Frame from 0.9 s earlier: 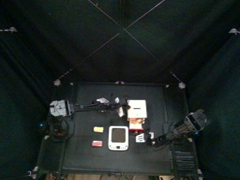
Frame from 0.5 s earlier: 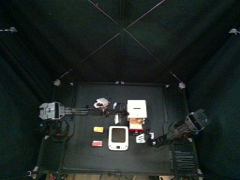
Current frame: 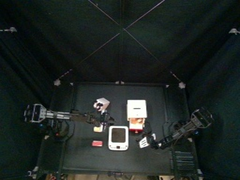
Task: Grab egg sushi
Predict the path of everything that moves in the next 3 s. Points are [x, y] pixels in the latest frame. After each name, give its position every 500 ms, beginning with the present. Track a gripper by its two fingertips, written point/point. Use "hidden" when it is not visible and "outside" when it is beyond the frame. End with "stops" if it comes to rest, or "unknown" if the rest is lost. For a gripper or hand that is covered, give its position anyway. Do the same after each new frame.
left gripper: [114, 120]/[114, 125] [106, 127]/[104, 135] [103, 126]/[101, 135] [101, 126]/[99, 134] [101, 126]/[100, 134] [102, 126]/[101, 132] [103, 125]/[102, 131]

